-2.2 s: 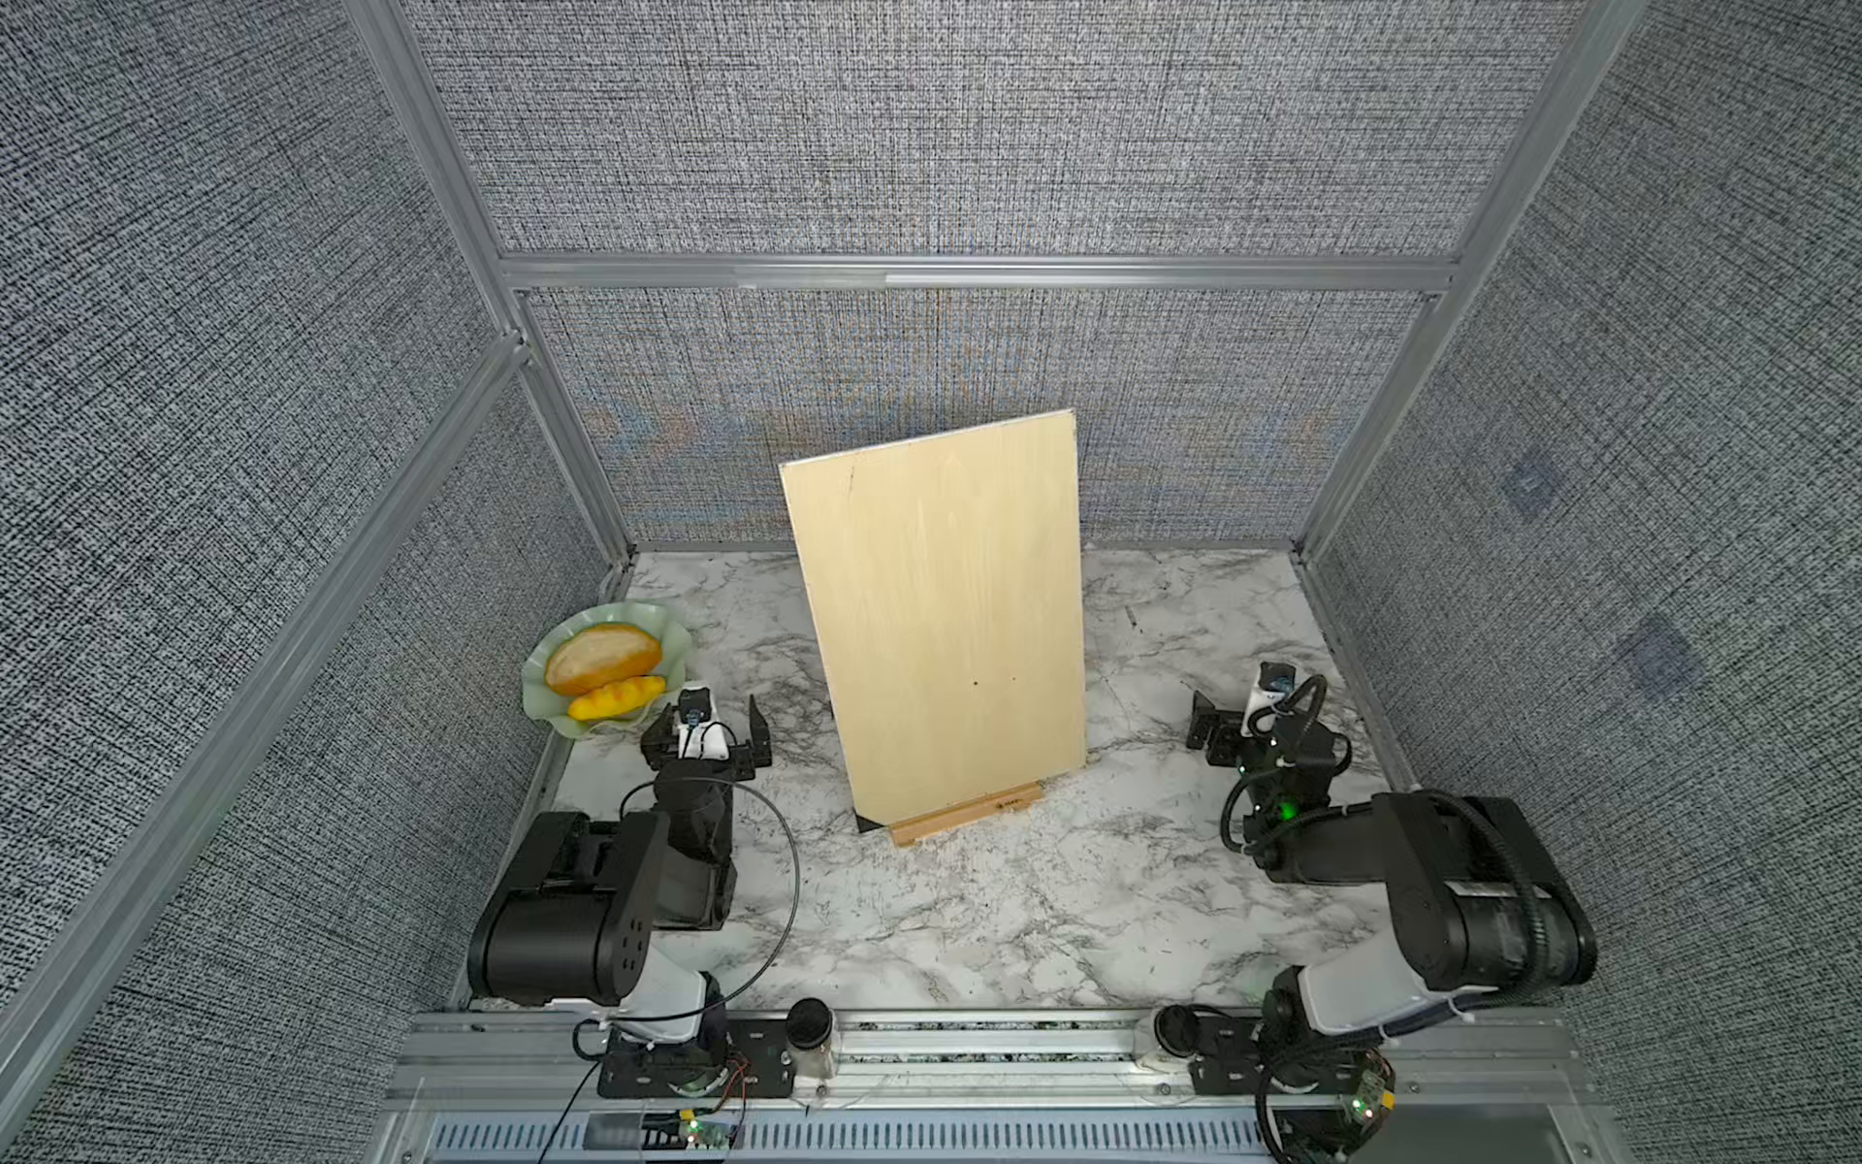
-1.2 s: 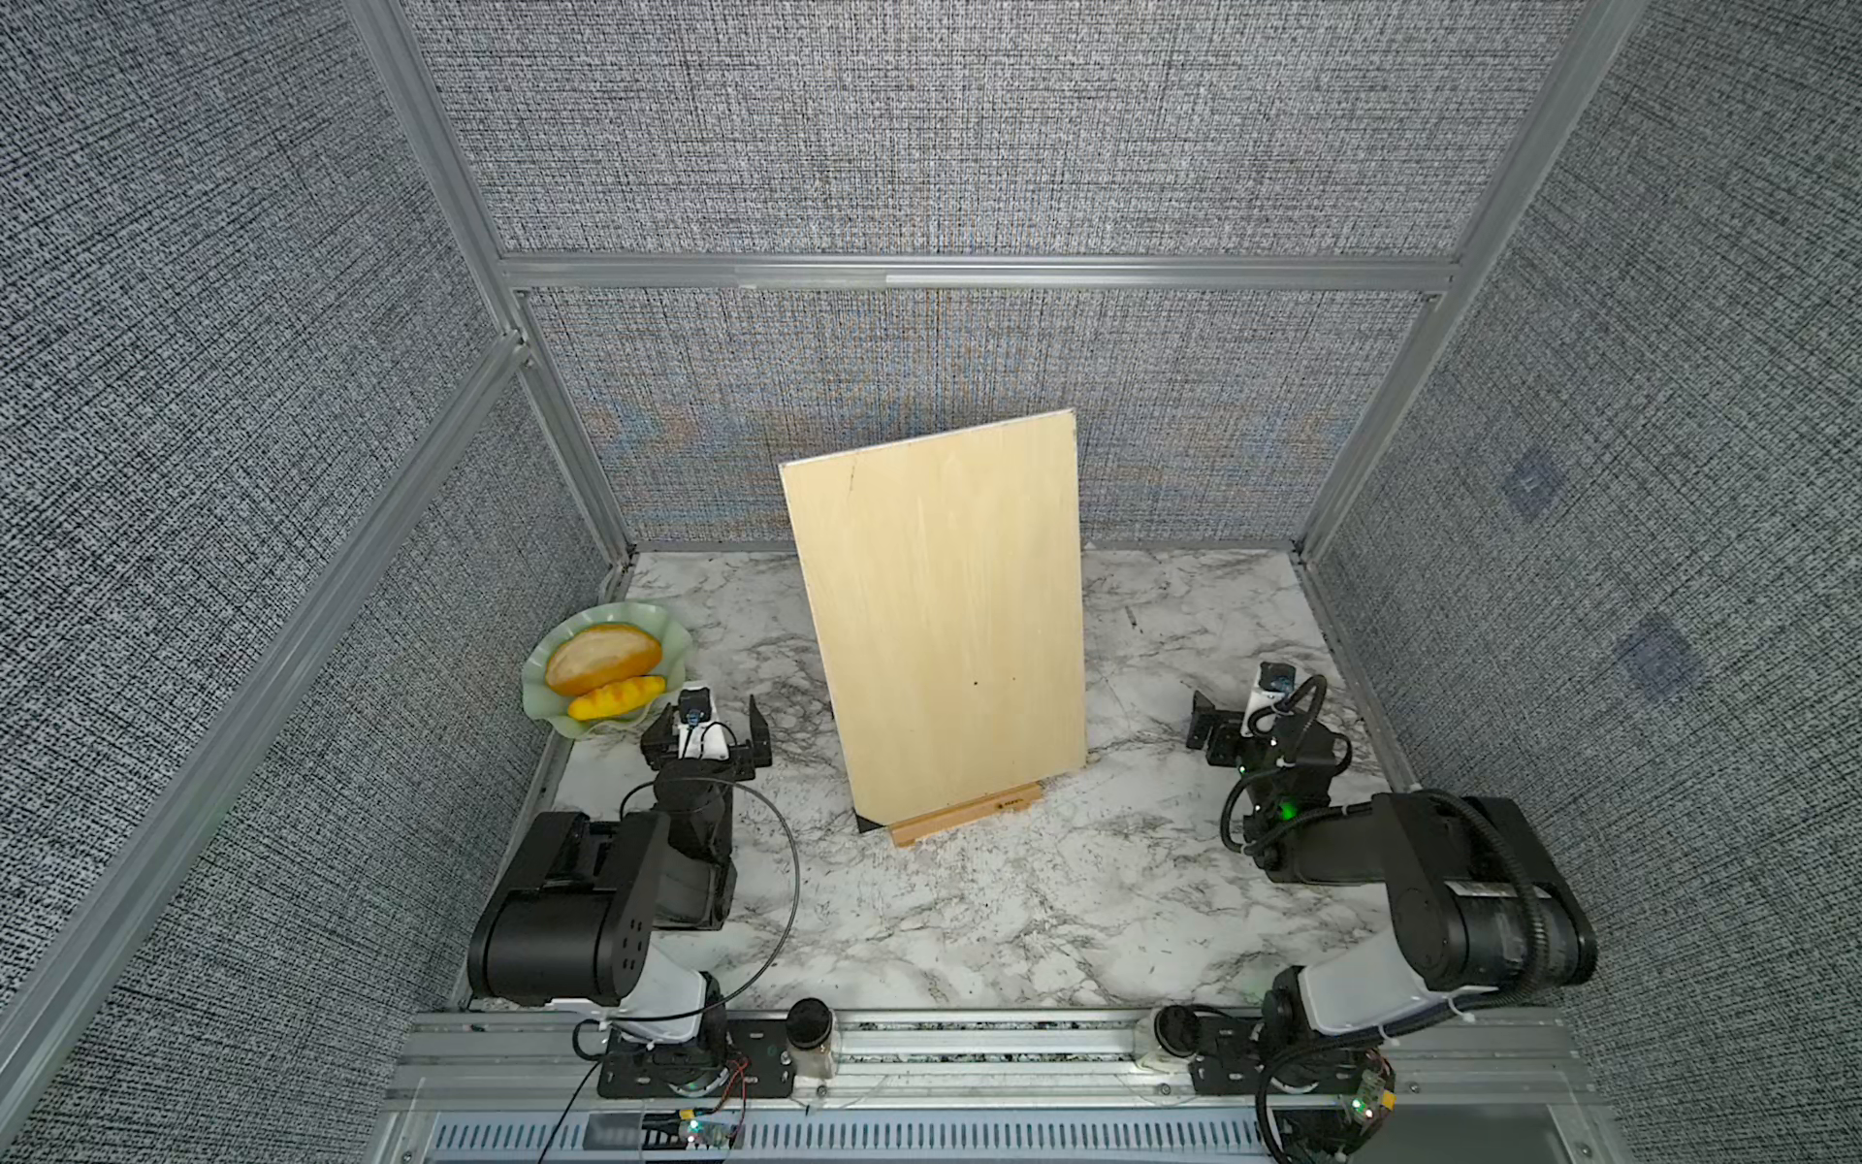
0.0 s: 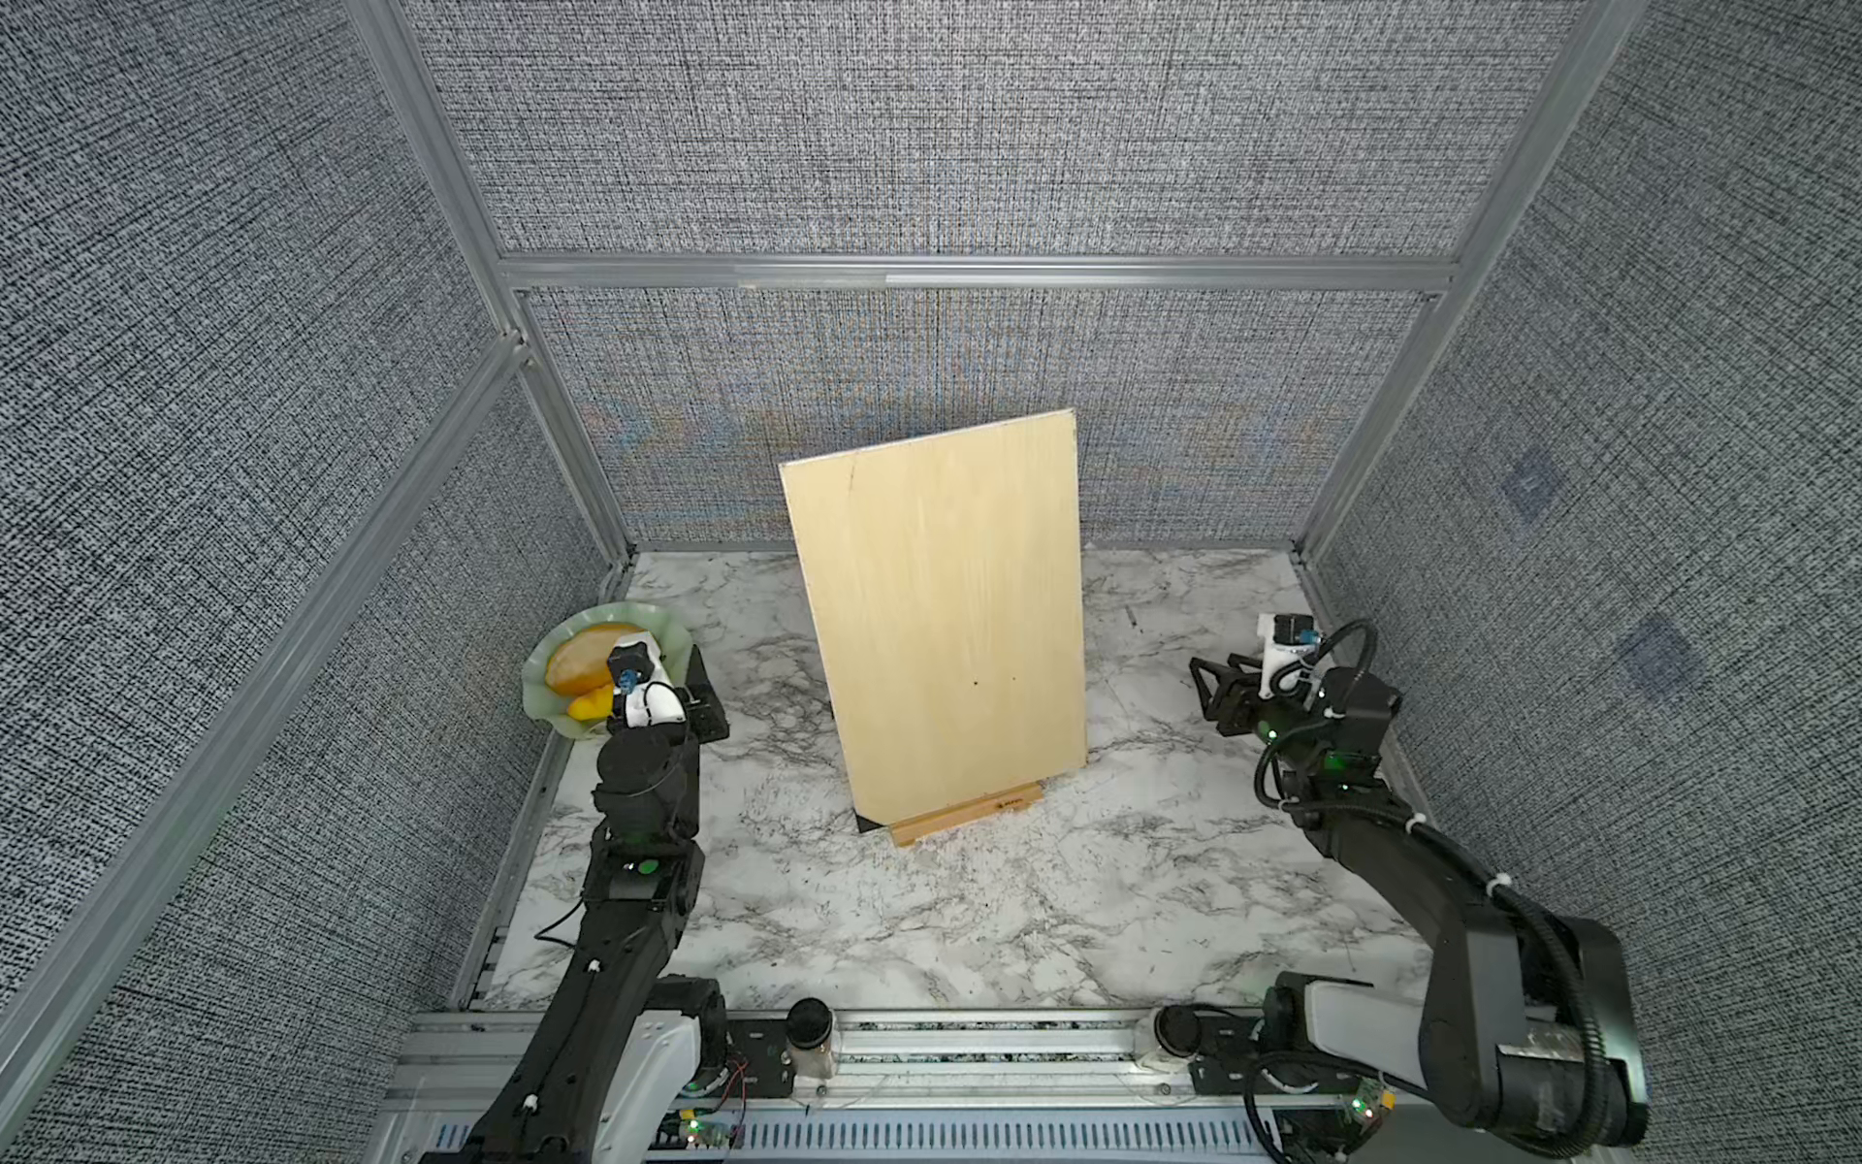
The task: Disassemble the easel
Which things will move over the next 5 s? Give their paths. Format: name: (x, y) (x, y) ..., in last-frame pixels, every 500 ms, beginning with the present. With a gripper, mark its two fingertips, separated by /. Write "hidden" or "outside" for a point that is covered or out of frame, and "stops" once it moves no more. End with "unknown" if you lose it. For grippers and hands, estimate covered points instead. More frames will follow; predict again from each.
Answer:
robot's left gripper: (652, 657)/(695, 649) (711, 615)/(760, 618) (771, 624)/(812, 637) (790, 628)/(826, 641) (797, 625)/(830, 640) (808, 623)/(834, 637) (818, 623)/(841, 637) (826, 626)/(842, 636) stops
robot's right gripper: (1192, 661)/(1226, 658) (1154, 631)/(1158, 625) (1141, 598)/(1138, 591) (1110, 562)/(1112, 554) (1077, 597)/(1079, 587) (1073, 597)/(1074, 588) (1069, 595)/(1065, 587) (1066, 588)/(1057, 580) stops

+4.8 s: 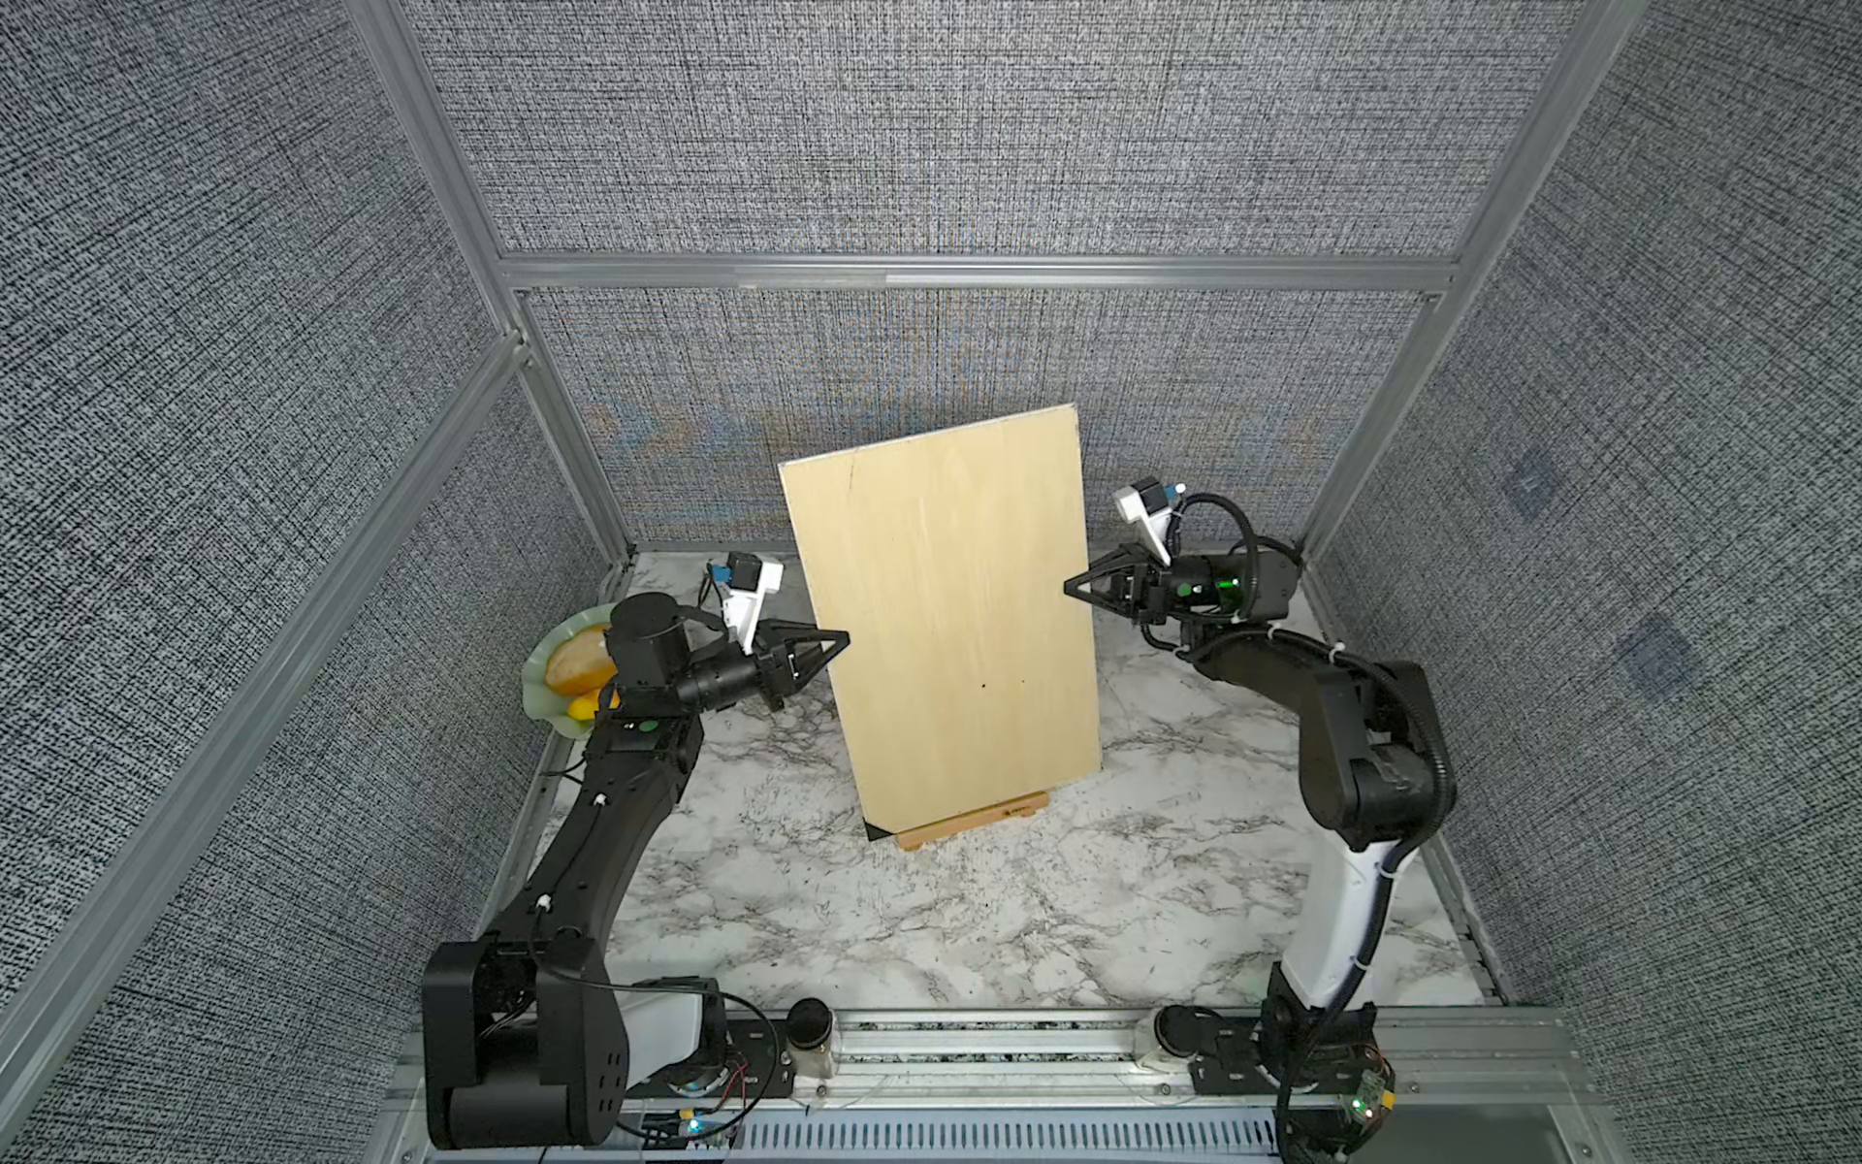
light wooden board: (951, 617) (943, 602) (937, 570) (925, 524) (923, 498) (926, 468) (961, 453) (1042, 450) (1125, 452) (1178, 478) (1191, 521)
robot's left gripper: (843, 633)/(846, 636) (835, 622)/(839, 626) (826, 607)/(831, 612) (816, 584)/(822, 589) (811, 571)/(817, 577) (808, 557)/(815, 564) (835, 518)/(842, 526) (892, 504)/(896, 513) (971, 478)/(973, 487) (1035, 482)/(1037, 489) (1063, 513)/(1065, 518)
robot's right gripper: (1064, 586)/(1062, 583) (1059, 573)/(1057, 570) (1060, 547)/(1058, 543) (1050, 499)/(1048, 495) (1054, 477)/(1052, 473) (1075, 465)/(1071, 461) (1090, 469)/(1087, 464) (1139, 485)/(1137, 481) (1233, 476)/(1232, 471) (1263, 486)/(1263, 483) (1273, 510)/(1273, 508)

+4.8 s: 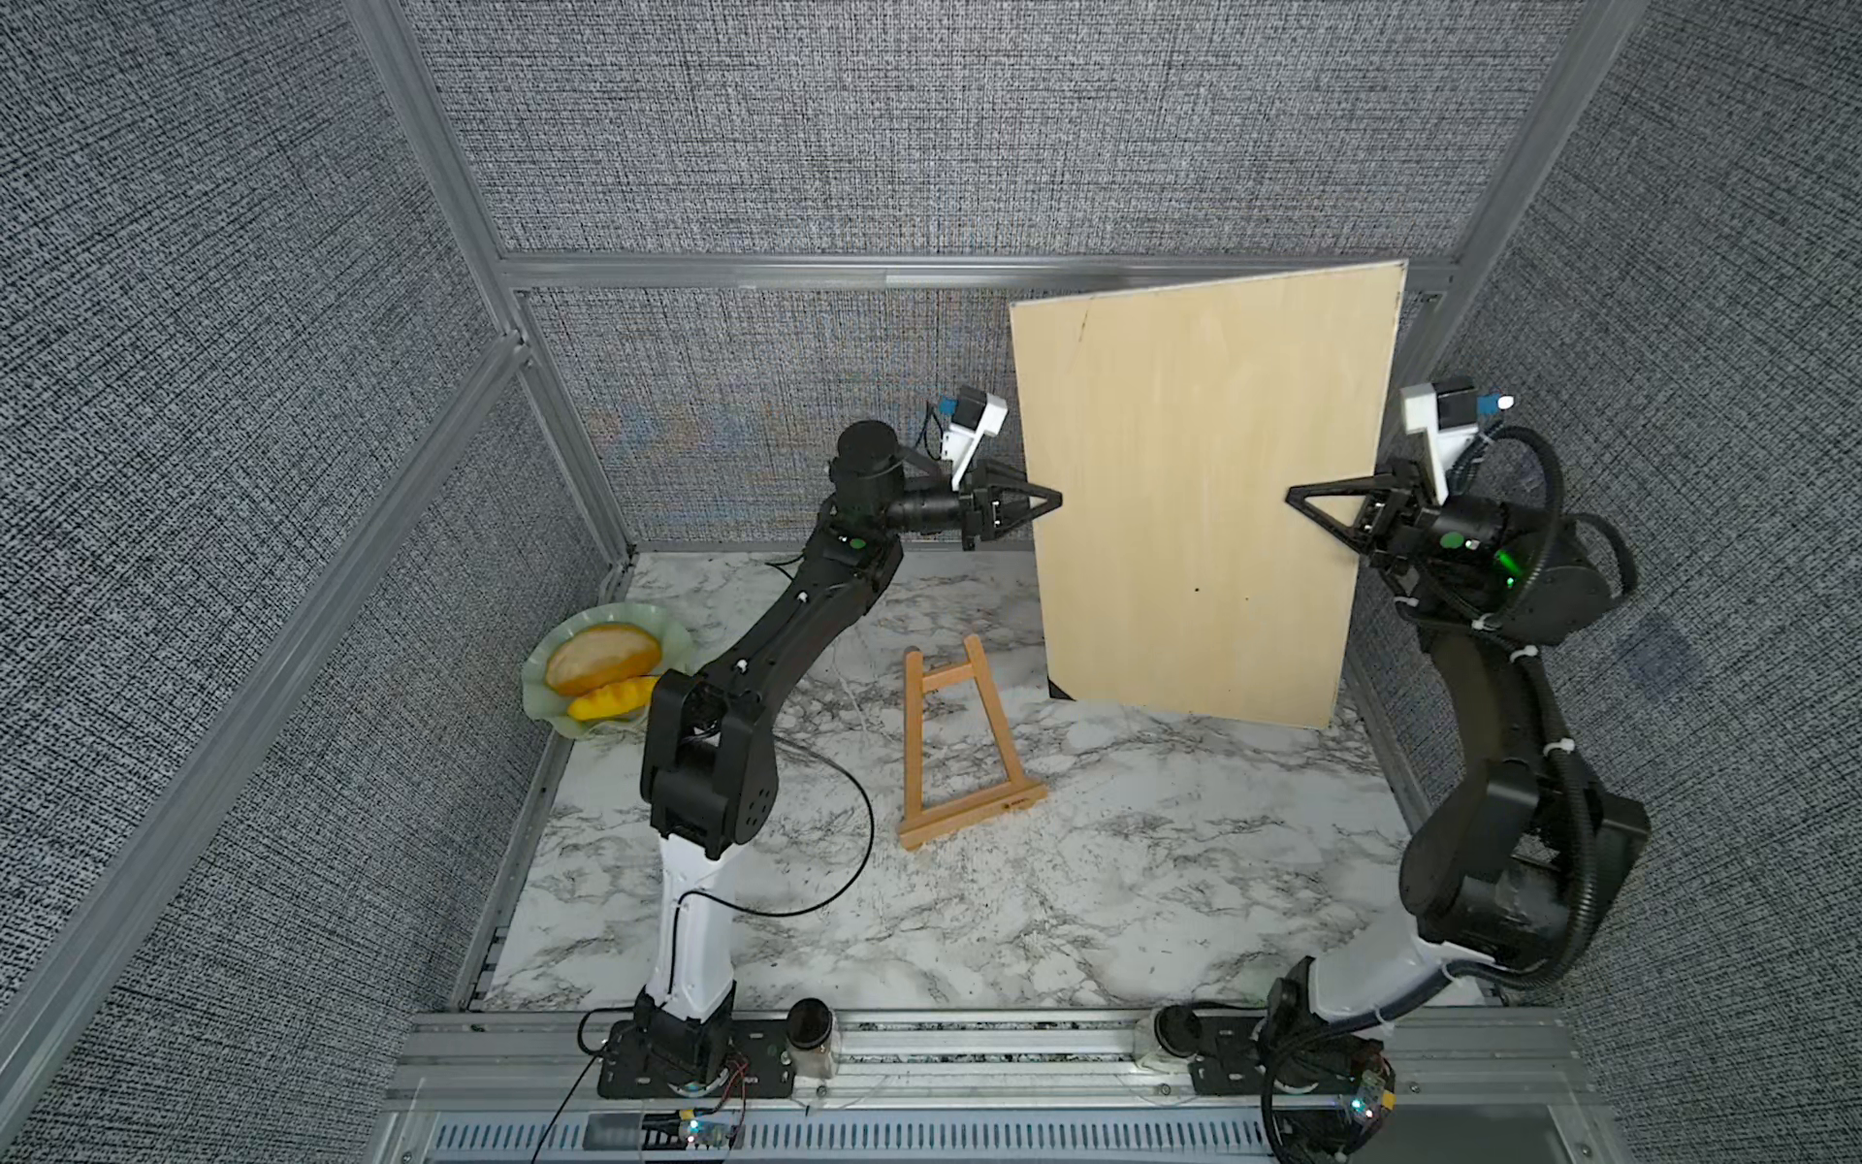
light wooden board: (1202, 492) (1180, 555) (1165, 591) (1151, 623) (1140, 648) (1133, 664) (1127, 669) (1128, 667) (1134, 640) (1141, 613) (1143, 621)
robot's left gripper: (1061, 494)/(1062, 500) (1061, 537)/(1063, 541) (1056, 573)/(1058, 576) (1049, 596)/(1052, 598) (1038, 615)/(1043, 616) (1019, 610)/(1024, 613) (989, 611)/(989, 611) (981, 586)/(981, 587) (967, 561)/(967, 562) (966, 550)/(967, 550) (967, 542)/(968, 543)
robot's right gripper: (1287, 491)/(1287, 488) (1258, 533)/(1257, 532) (1237, 567)/(1236, 567) (1221, 590)/(1220, 590) (1204, 611)/(1203, 612) (1195, 617)/(1193, 619) (1188, 621)/(1187, 623) (1187, 623)/(1186, 625) (1197, 601)/(1196, 603) (1210, 562)/(1209, 563) (1205, 581)/(1204, 582)

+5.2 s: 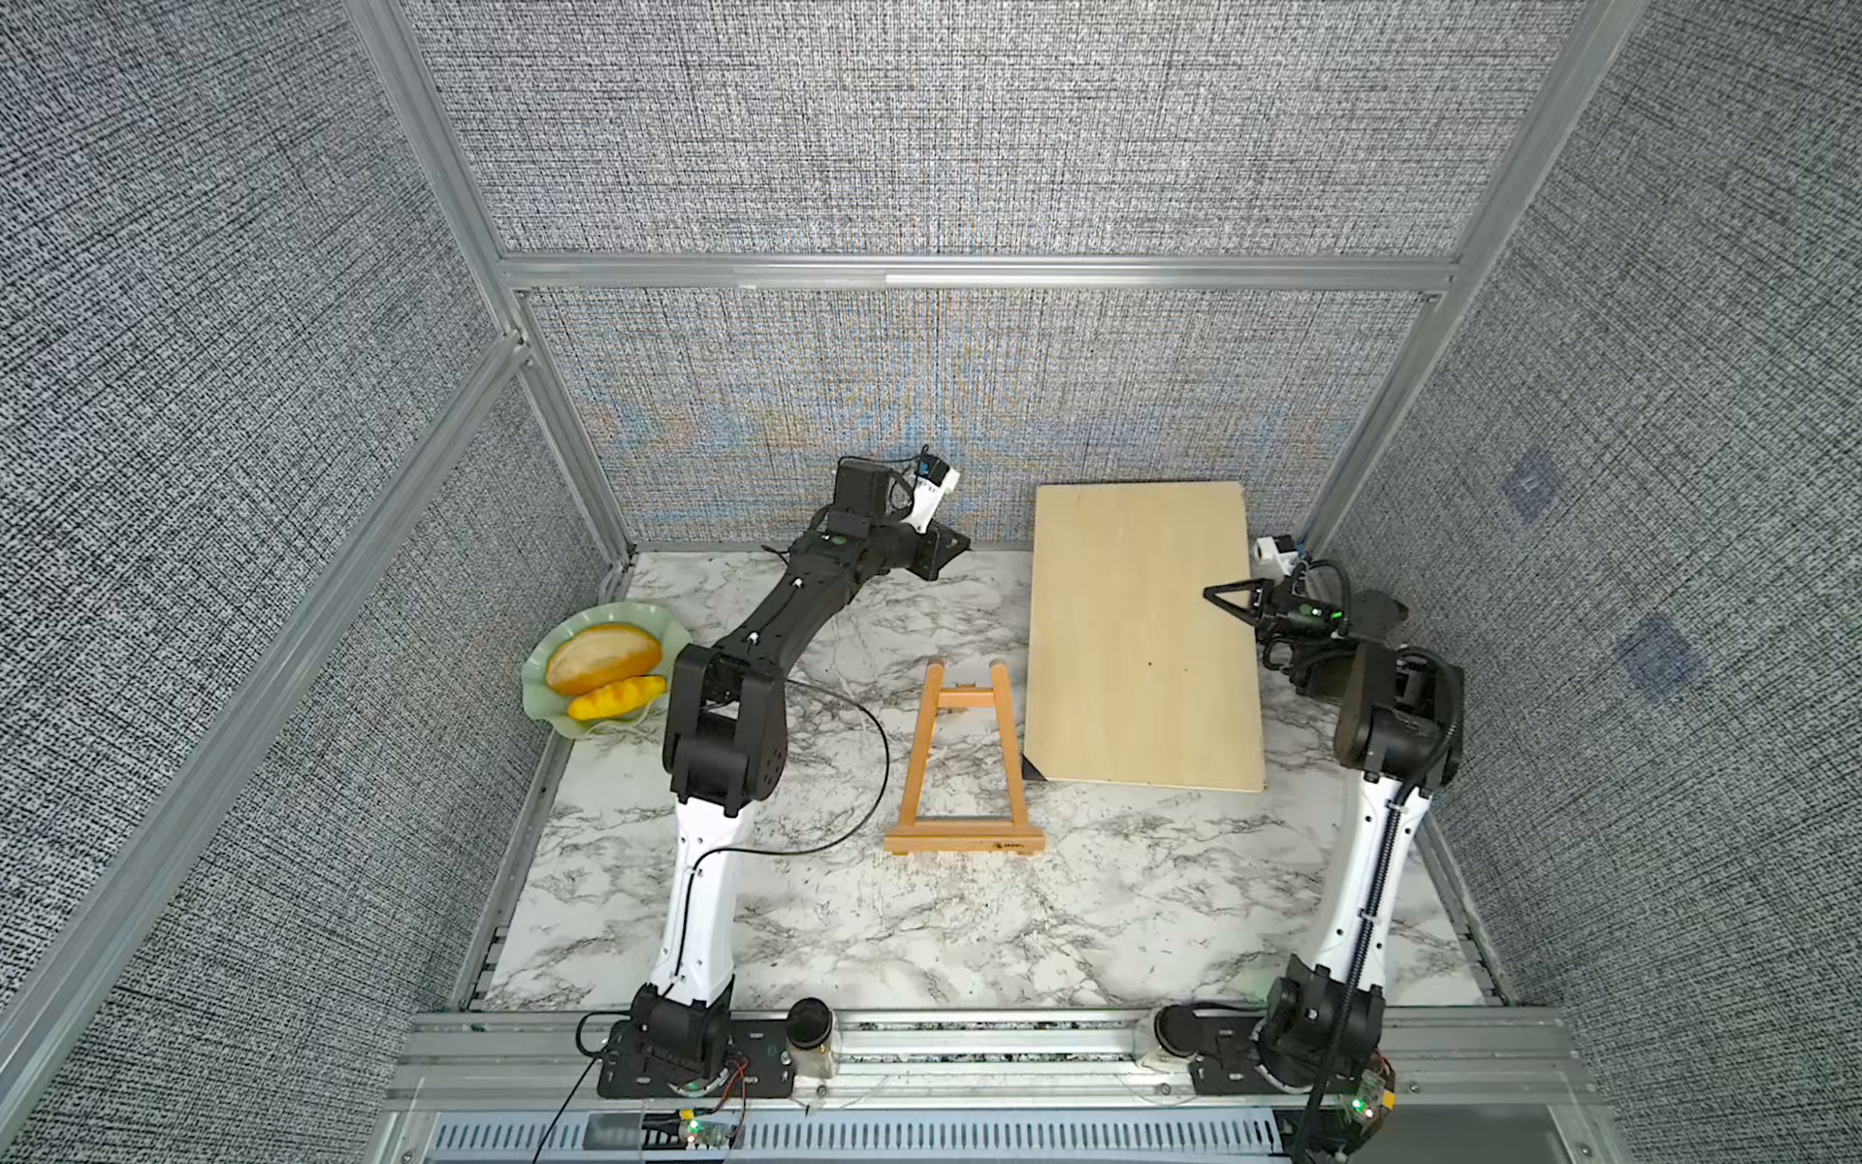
light wooden board: (1143, 634) (1140, 653) (1138, 667) stops
robot's left gripper: (966, 541)/(967, 541) (966, 543)/(967, 543) (964, 543)/(965, 543) (962, 541)/(963, 541) (950, 482)/(951, 483) (992, 509)/(993, 510) (1069, 567)/(1069, 568) (998, 543)/(1000, 543) (912, 532)/(919, 535) (871, 539)/(881, 543) (838, 595)/(852, 598)
robot's right gripper: (1205, 591)/(1204, 593) (1218, 578)/(1202, 607) (1262, 570)/(1244, 601) (1286, 566)/(1267, 594) (1194, 526)/(1178, 546) (1059, 509)/(1041, 523) (1079, 462)/(1049, 455) (1186, 481)/(1144, 398) (1155, 478)/(1166, 376) (1070, 495)/(1146, 432) (1108, 633)/(1156, 617)

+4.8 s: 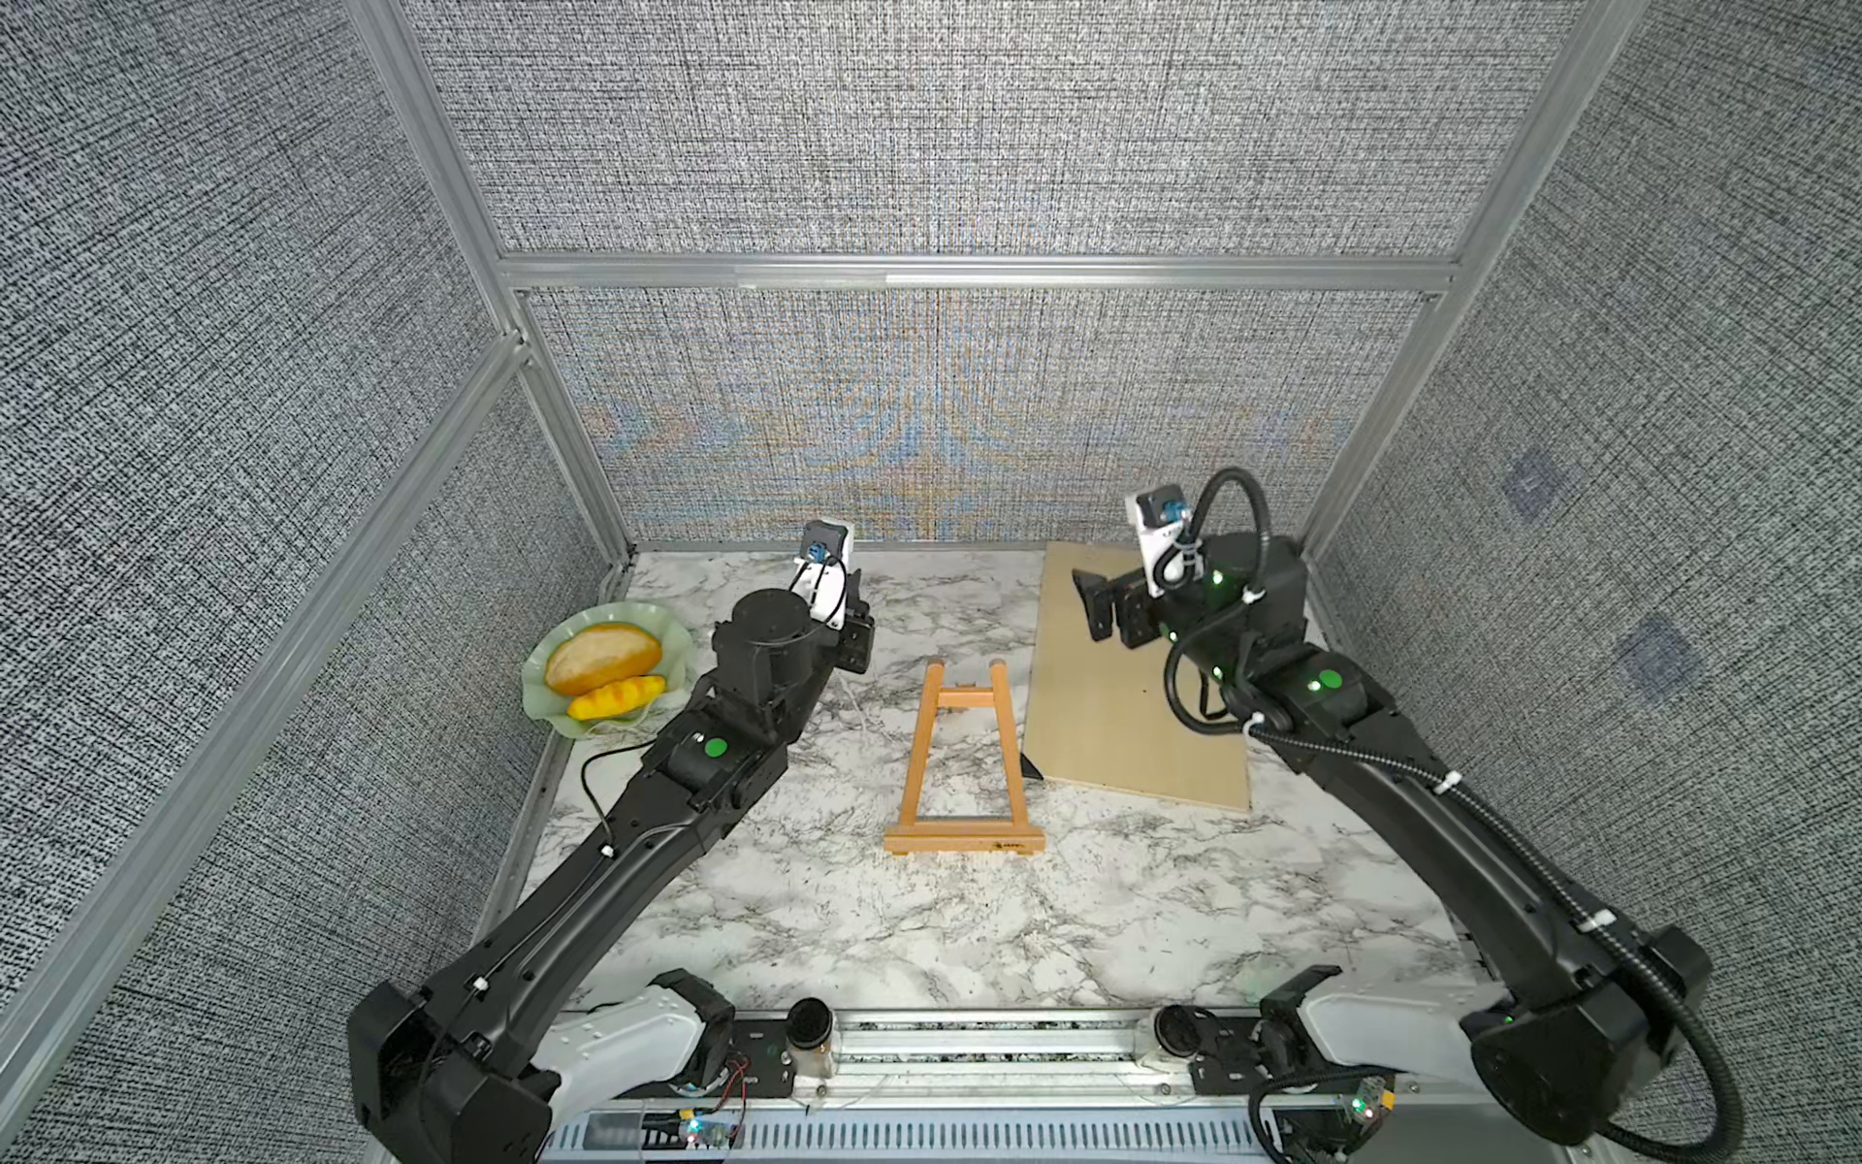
small wooden easel: (966, 765) (966, 765) (966, 765) (966, 765) (966, 765) (964, 765) (949, 750) (945, 736) (944, 744) (936, 784) (928, 819)
robot's left gripper: (842, 569)/(857, 573) (843, 635)/(857, 638) (843, 665)/(860, 668) (842, 664)/(860, 667) (840, 663)/(858, 666) (838, 664)/(857, 667) (836, 663)/(854, 666) (830, 659)/(849, 662) (820, 639)/(839, 643) (807, 637)/(826, 640) (803, 635)/(822, 638)
robot's right gripper: (1078, 571)/(1154, 540) (1104, 692)/(1118, 685) (1023, 762)/(1034, 756) (1011, 737)/(1027, 729) (997, 730)/(1012, 721) (989, 724)/(1003, 716) (982, 723)/(988, 719) (982, 720)/(987, 715) (984, 718)/(987, 710) (979, 753)/(981, 744) (953, 777)/(954, 769)

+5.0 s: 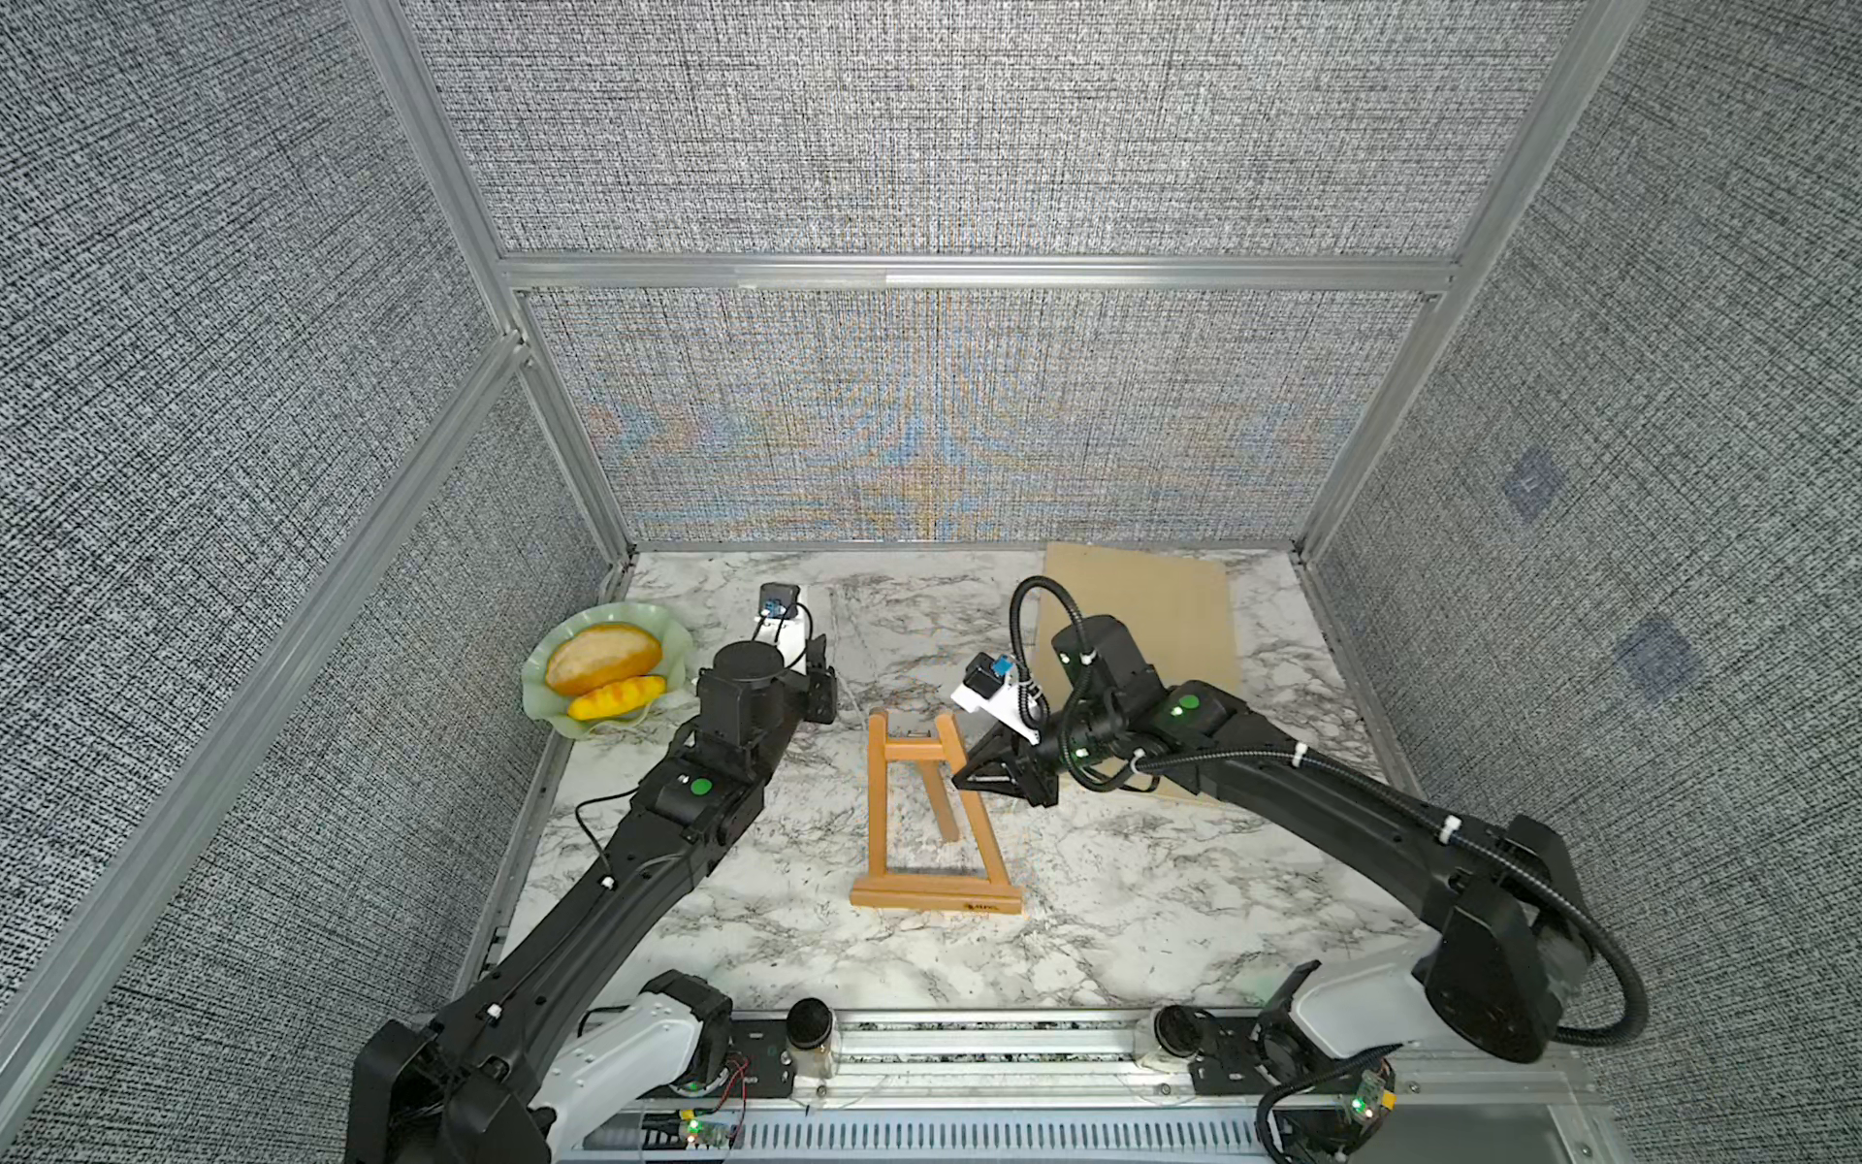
small wooden easel: (928, 821) (925, 790) (922, 764) (921, 756) stops
robot's left gripper: (803, 636)/(823, 638) (803, 638)/(824, 641) (831, 672)/(858, 678) (843, 698)/(865, 704) (866, 716)/(887, 720) (868, 727)/(882, 730) (871, 729)/(884, 731) (869, 733)/(882, 734) (870, 726)/(882, 727) stops
robot's right gripper: (955, 779)/(956, 772) (945, 734)/(947, 728) (950, 718)/(952, 713) (949, 706)/(951, 701) (943, 701)/(945, 697) (942, 698)/(945, 695) (941, 700)/(946, 697) (941, 702)/(947, 701) (941, 696)/(953, 692) (957, 673)/(974, 666) (968, 653)/(985, 646)

